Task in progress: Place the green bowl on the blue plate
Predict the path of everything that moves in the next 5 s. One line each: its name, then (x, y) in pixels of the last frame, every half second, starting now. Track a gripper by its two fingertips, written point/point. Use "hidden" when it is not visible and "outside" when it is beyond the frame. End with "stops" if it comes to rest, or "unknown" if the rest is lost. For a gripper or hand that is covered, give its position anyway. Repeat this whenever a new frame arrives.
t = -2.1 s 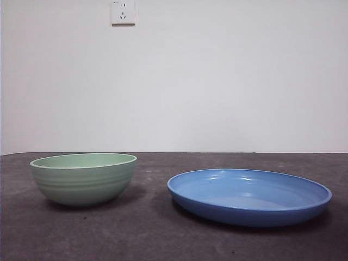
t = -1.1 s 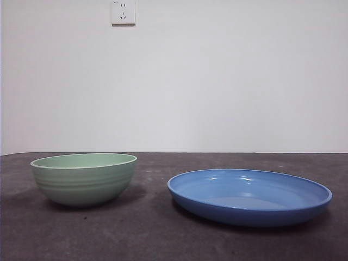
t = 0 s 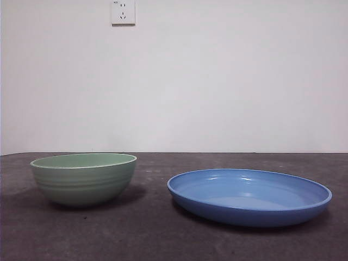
green bowl: (83, 179) (83, 179) (83, 179) (83, 179) (83, 179) (83, 179) (83, 179) (81, 179) (89, 155) (140, 121) (208, 131)
left gripper: outside outside outside (22, 24)/(63, 4) (19, 98)/(67, 57) (21, 162)/(75, 139) (24, 184)/(75, 170) (39, 181)/(58, 176) (53, 151)/(61, 149) (102, 116)/(109, 114) (167, 128)/(174, 126)

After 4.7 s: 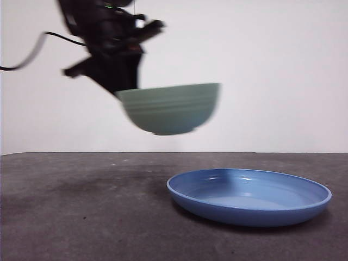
green bowl: (169, 109) (232, 145) (239, 178) stops
left gripper: (129, 105)/(136, 103) (189, 143)/(196, 141) (194, 173)/(202, 172) (182, 169)/(220, 164) (142, 48)/(190, 33) (74, 10)/(118, 0) (26, 3)/(64, 0) outside outside outside outside
right gripper: outside outside outside outside outside outside outside outside (315, 11)/(347, 33) (302, 105)/(347, 121) (307, 162)/(347, 175)

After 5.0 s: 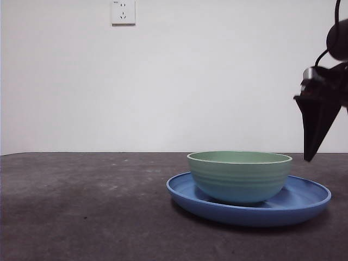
green bowl: (239, 178) (239, 178) (235, 175) (204, 158) (155, 151) (139, 170) (142, 177) stops
blue plate: (249, 197) (249, 197) (246, 196) (212, 180) (158, 171) (141, 191) (143, 197) stops
right gripper: (307, 161)/(347, 174) (301, 183)/(323, 189) (294, 192)/(304, 193) (264, 171)/(272, 172) (216, 166)/(224, 166) (203, 176)/(214, 179) (207, 155)/(227, 166) (263, 46)/(308, 71) outside outside outside

